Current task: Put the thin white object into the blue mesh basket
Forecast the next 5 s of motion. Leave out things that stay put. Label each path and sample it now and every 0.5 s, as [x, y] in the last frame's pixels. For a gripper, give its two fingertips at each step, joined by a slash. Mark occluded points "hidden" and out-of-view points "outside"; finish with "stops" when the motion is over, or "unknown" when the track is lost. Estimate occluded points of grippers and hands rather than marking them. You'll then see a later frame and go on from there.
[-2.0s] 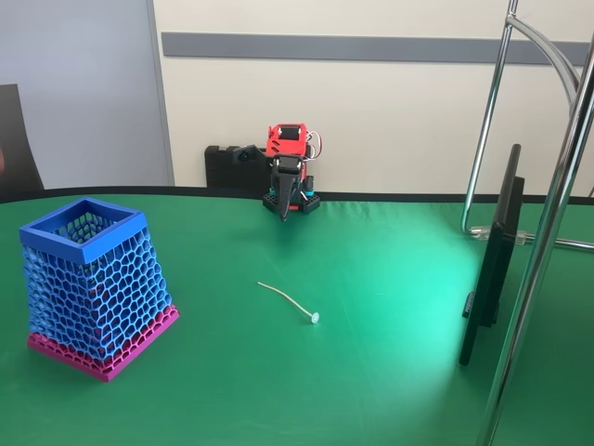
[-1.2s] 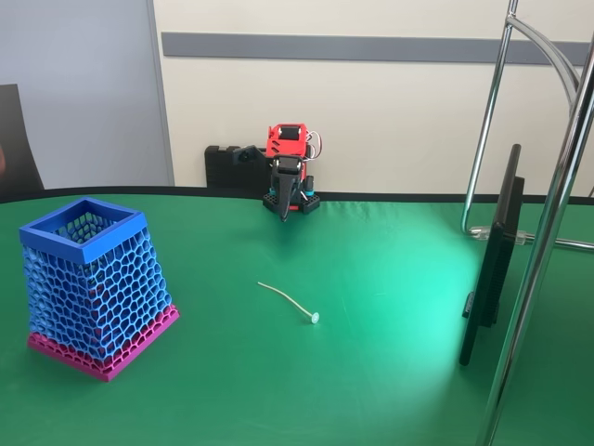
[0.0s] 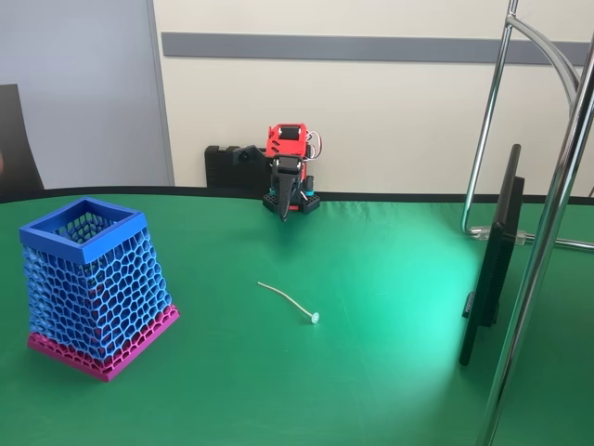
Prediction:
gripper: [282, 223]/[282, 223] [283, 207]/[283, 207] [292, 206]/[292, 206] [295, 231]/[295, 231] [309, 264]/[309, 264] [312, 289]/[306, 290] [307, 302]/[299, 304] [308, 301]/[299, 303] [317, 307]/[307, 309] [319, 309]/[309, 311] [323, 310]/[315, 312]

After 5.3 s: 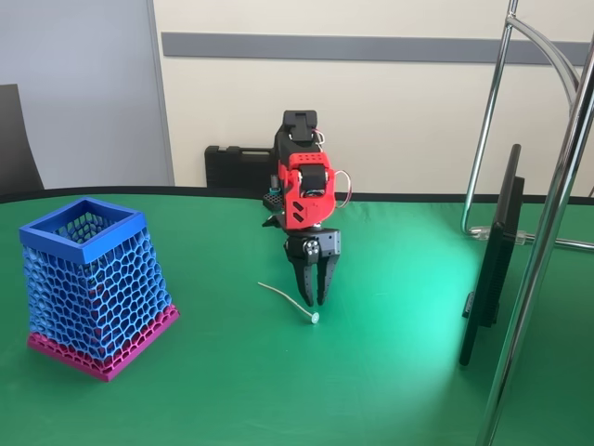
gripper: [319, 307]/[310, 309] [304, 306]/[295, 309] [301, 311]/[292, 314] [304, 312]/[293, 316] [304, 310]/[289, 316] [307, 306]/[291, 312] [310, 306]/[295, 313] [314, 309]/[300, 318] [315, 311]/[302, 319] [310, 309]/[299, 315] [310, 309]/[303, 312]

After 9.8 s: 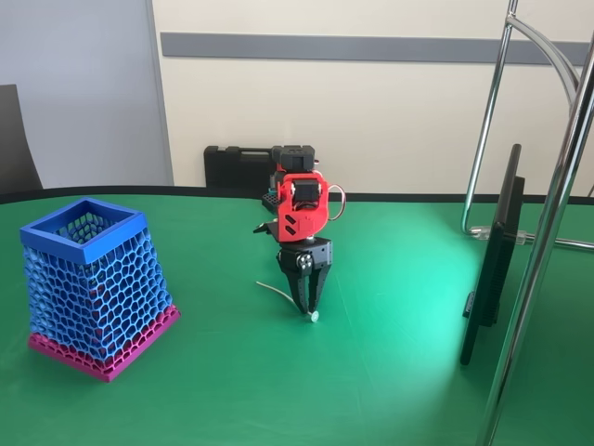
white candle wick with metal tab: [289, 298] [290, 298] [290, 298] [290, 297] [289, 297] [290, 296] [294, 295] [297, 294] [299, 293] [305, 285] [313, 265]
gripper: [311, 314]/[306, 316] [310, 313]/[308, 314] [310, 313]/[309, 313] [310, 313]/[310, 313] [310, 315]/[302, 318] [314, 309]/[307, 312] [317, 302]/[311, 304] [325, 296]/[320, 298] [328, 294]/[327, 294] [330, 280]/[330, 280] [335, 246]/[335, 246]

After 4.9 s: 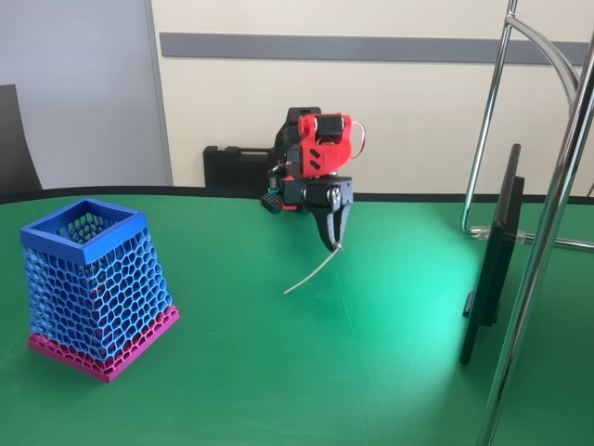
white candle wick with metal tab: [315, 271] [304, 239] [285, 191] [268, 217] [251, 339] stops
gripper: [335, 254]/[335, 254] [323, 215]/[323, 215] [302, 165]/[302, 165] [272, 120]/[272, 120] [262, 156]/[262, 156] [309, 251]/[289, 252] [280, 294]/[260, 295] [258, 313]/[240, 315] [258, 323]/[242, 325] [259, 323]/[244, 325] [258, 325]/[249, 326]

